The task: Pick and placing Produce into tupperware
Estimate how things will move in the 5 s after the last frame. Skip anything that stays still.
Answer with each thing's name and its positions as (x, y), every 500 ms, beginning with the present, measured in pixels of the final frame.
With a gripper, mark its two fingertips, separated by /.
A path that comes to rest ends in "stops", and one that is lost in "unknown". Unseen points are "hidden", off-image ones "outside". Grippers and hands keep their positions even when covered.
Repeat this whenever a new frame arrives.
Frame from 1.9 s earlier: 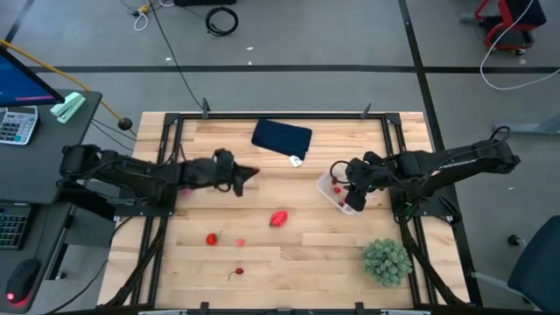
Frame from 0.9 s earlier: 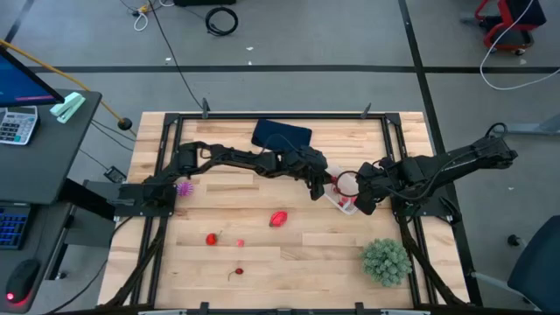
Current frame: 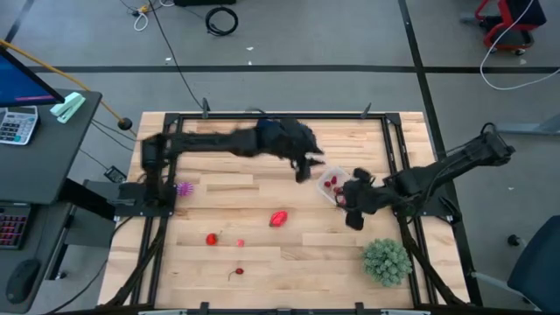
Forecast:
large red strawberry: (278, 219) (278, 219) (278, 219) (278, 219) (279, 217) hidden hidden hidden hidden (329, 197) (329, 197)
robot's left gripper: (322, 153)/(323, 162) (284, 96)/(286, 105) (278, 95)/(280, 102) (276, 101)/(278, 108) (274, 105)/(276, 111) (274, 106)/(276, 112) (272, 109)/(274, 115) (270, 111)/(273, 117) (270, 112)/(272, 118) (248, 182)/(249, 188) (227, 230)/(228, 235)
robot's right gripper: (336, 205)/(338, 195) (305, 217)/(304, 201) (279, 232)/(273, 214) (280, 230)/(275, 214) (278, 226)/(276, 214) (292, 205)/(292, 192) (336, 181)/(342, 170) (339, 190)/(344, 178) (327, 188)/(333, 173) (312, 180)/(317, 167) (311, 179)/(316, 167)

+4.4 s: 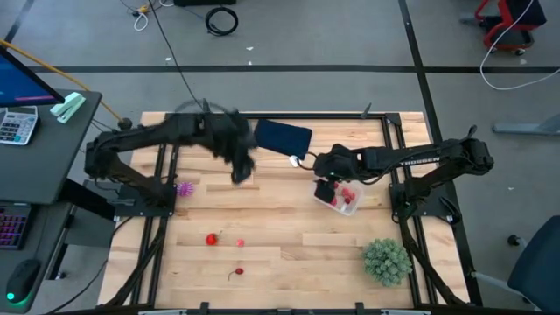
round red fruit with green stem: (212, 239) (212, 239) (212, 239) (212, 238) (212, 237) (248, 215) (295, 189) (324, 175) (327, 186) stops
robot's left gripper: (253, 164)/(255, 170) (228, 228)/(230, 233) (222, 227)/(224, 231) (220, 230)/(223, 235) (220, 231)/(221, 234) (258, 220)/(258, 221) (305, 176)/(305, 176) (330, 170)/(330, 171) (332, 175)/(333, 177) (324, 153)/(324, 156) (265, 121)/(265, 123)
robot's right gripper: (315, 182)/(320, 168) (311, 179)/(316, 167) (311, 179)/(316, 167) (311, 179)/(316, 167) (311, 179)/(316, 167) (329, 184)/(334, 171) (355, 193)/(362, 181) (358, 201)/(367, 190) (357, 203)/(366, 192) (330, 222)/(334, 208) (292, 227)/(291, 212)

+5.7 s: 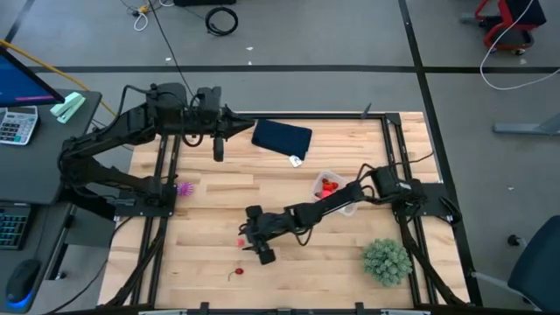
small pink berry: (241, 242) (243, 241) (245, 239) hidden hidden hidden hidden (345, 192) stops
robot's left gripper: (253, 122)/(254, 123) (253, 124)/(253, 125) (253, 124)/(253, 125) (253, 124)/(253, 125) (253, 126)/(253, 128) (253, 126)/(253, 127) (251, 148)/(251, 149) (231, 224)/(231, 225) (228, 257)/(228, 258) (232, 266)/(233, 273) (232, 270)/(233, 279)
robot's right gripper: (242, 250)/(239, 236) (240, 251)/(237, 238) (241, 246)/(240, 240) (279, 210)/(279, 204) (338, 188)/(341, 183) (341, 197)/(344, 191) (327, 196)/(330, 187) (315, 192)/(317, 183) stops

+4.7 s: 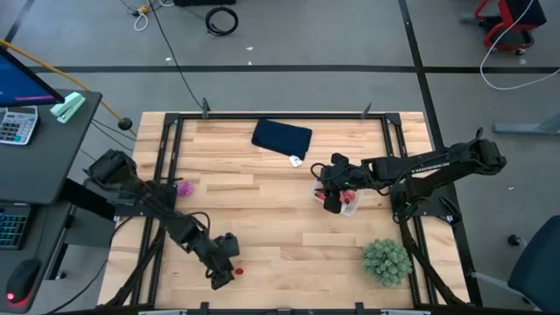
red cherry with stem: (238, 271) (238, 271) (239, 271) (277, 221) (315, 171) (329, 181) (333, 184) (337, 188) hidden (337, 188) hidden
robot's left gripper: (232, 270)/(233, 279) (233, 271)/(234, 280) (235, 271)/(235, 273) (279, 238)/(279, 239) (313, 174)/(313, 174) (329, 183)/(329, 183) (327, 180)/(327, 184) (322, 166)/(322, 172) (266, 118)/(267, 124) (219, 105)/(219, 113) (222, 110)/(223, 117)
robot's right gripper: (316, 190)/(317, 181) (316, 190)/(317, 181) (316, 190)/(317, 181) (334, 207)/(337, 198) (338, 224)/(340, 215) (336, 223)/(338, 213) (335, 223)/(338, 213) (331, 215)/(333, 205) (287, 214)/(287, 202) (224, 203)/(223, 187) (195, 204)/(194, 188)

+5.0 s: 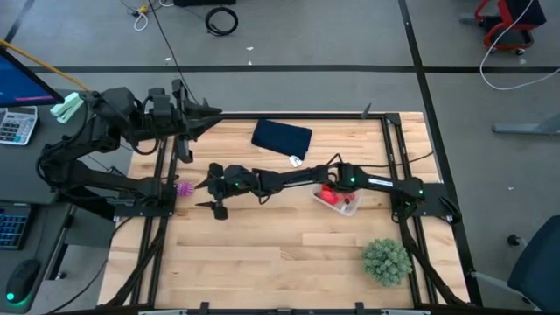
robot's left gripper: (222, 110)/(223, 117) (226, 126)/(227, 131) (181, 157)/(183, 159) (173, 182)/(173, 182) (184, 188)/(184, 188) (182, 188)/(182, 188) (178, 185)/(178, 185) (177, 184)/(177, 184) (182, 185)/(182, 185) (198, 191)/(198, 191) (220, 189)/(220, 189)
robot's right gripper: (195, 204)/(194, 188) (201, 197)/(202, 182) (254, 208)/(252, 194) (266, 234)/(262, 220) (266, 236)/(261, 222) (263, 236)/(258, 222) (261, 237)/(255, 222) (261, 236)/(254, 222) (261, 236)/(254, 222) (264, 237)/(257, 223) (289, 247)/(282, 233)

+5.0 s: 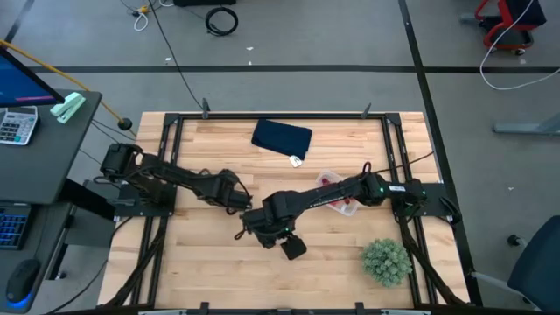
purple spiky ball: hidden (227, 205) (227, 204) (227, 204) (227, 205) (223, 208) (216, 210) stops
robot's left gripper: (220, 189)/(220, 189) (223, 181)/(227, 187) (203, 173)/(209, 180) (189, 138)/(193, 141) (183, 126)/(185, 128) (192, 129)/(195, 132) (194, 129)/(196, 131) (194, 129)/(196, 131) (194, 129)/(197, 131) (201, 125)/(203, 128) (201, 125)/(203, 127)
robot's right gripper: (289, 247)/(282, 233) (288, 246)/(282, 232) (305, 232)/(300, 218) (261, 231)/(257, 215) (238, 228)/(235, 213) (224, 214)/(224, 199) (221, 215)/(221, 200) (214, 217)/(213, 201) (210, 217)/(209, 199) (200, 210)/(199, 192) (193, 206)/(190, 188)

